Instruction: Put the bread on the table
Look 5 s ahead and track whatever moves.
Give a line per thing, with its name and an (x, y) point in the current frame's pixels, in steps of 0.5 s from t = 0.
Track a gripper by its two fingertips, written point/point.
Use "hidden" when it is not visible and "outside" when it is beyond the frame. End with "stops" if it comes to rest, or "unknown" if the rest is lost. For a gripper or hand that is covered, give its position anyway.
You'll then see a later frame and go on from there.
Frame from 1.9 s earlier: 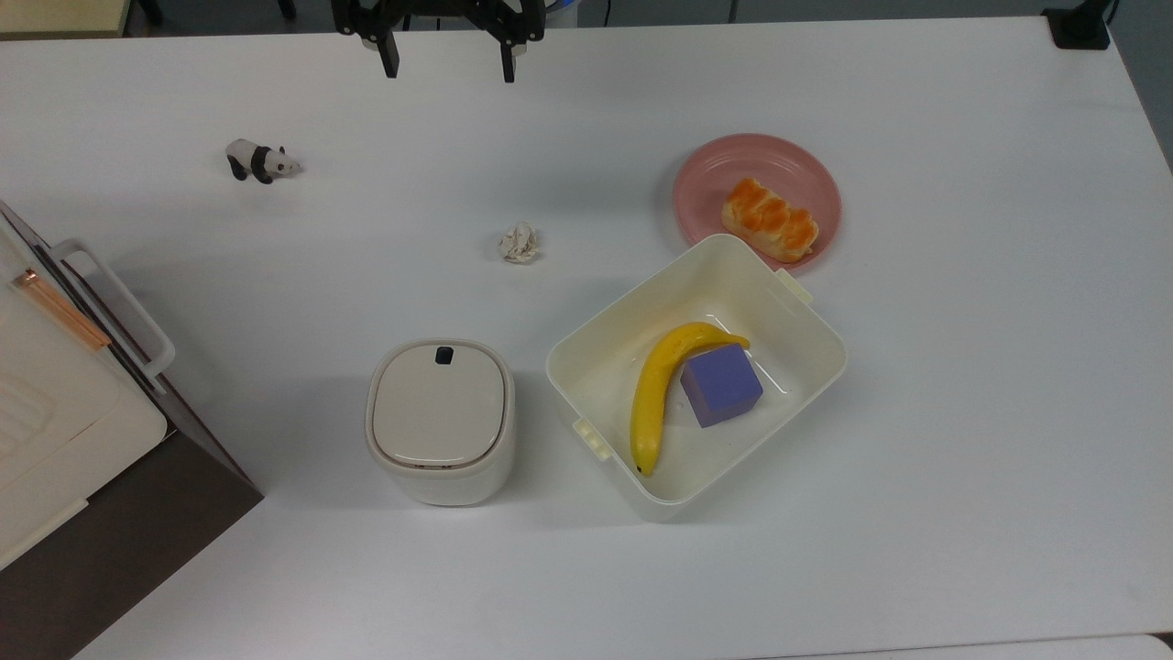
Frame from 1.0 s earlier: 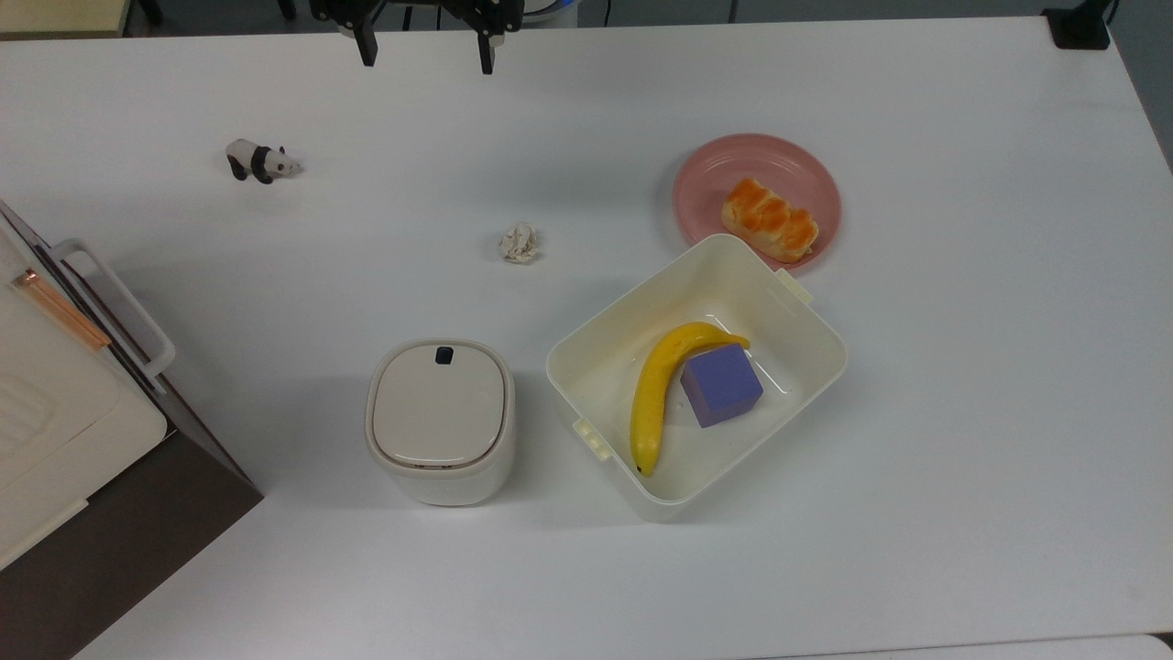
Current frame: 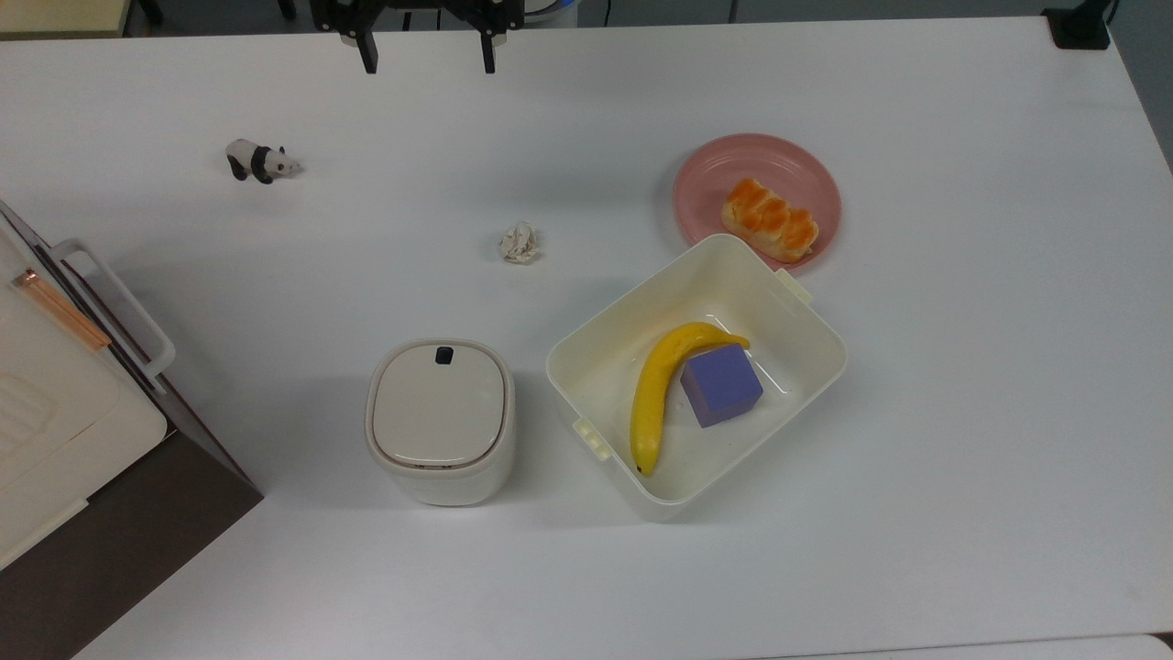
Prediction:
golden bread loaf: (770, 220) (770, 220) (770, 220) (770, 220) (770, 220) (770, 220) (770, 220) (766, 223) (761, 226) (756, 177) (683, 126)
gripper: (377, 63)/(485, 64) (379, 65)/(486, 65) (443, 68)/(547, 62) (580, 60)/(662, 37) (684, 123)/(749, 94) (717, 193)/(777, 176) (745, 202)/(798, 186) (731, 214)/(780, 200) (743, 217)/(752, 214) (743, 179)/(749, 177) (685, 102)/(692, 100)

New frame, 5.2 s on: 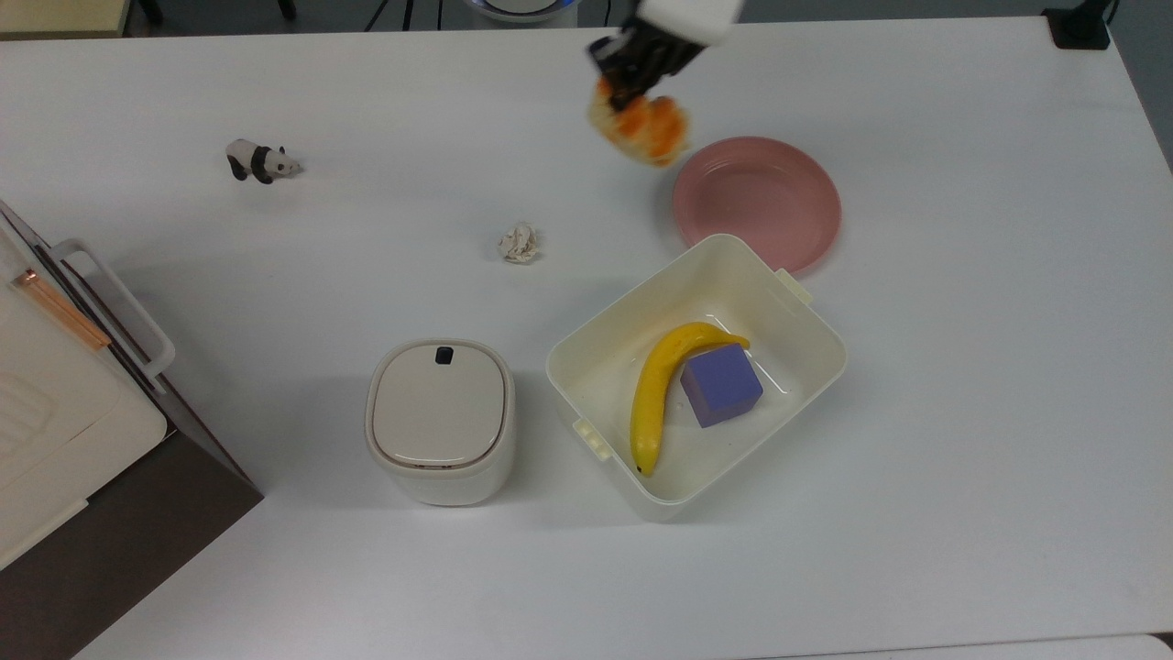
golden bread loaf: (638, 121) (580, 144) (599, 133) (582, 144) (554, 123) stops
gripper: (620, 105)/(628, 103) (561, 126)/(569, 123) (588, 122)/(593, 118) (581, 139)/(601, 122) (567, 147)/(606, 118) (502, 153)/(570, 122) (444, 129)/(535, 104) (378, 111)/(484, 117) (333, 70)/(443, 80) (325, 30)/(437, 41) (350, 39)/(458, 49)

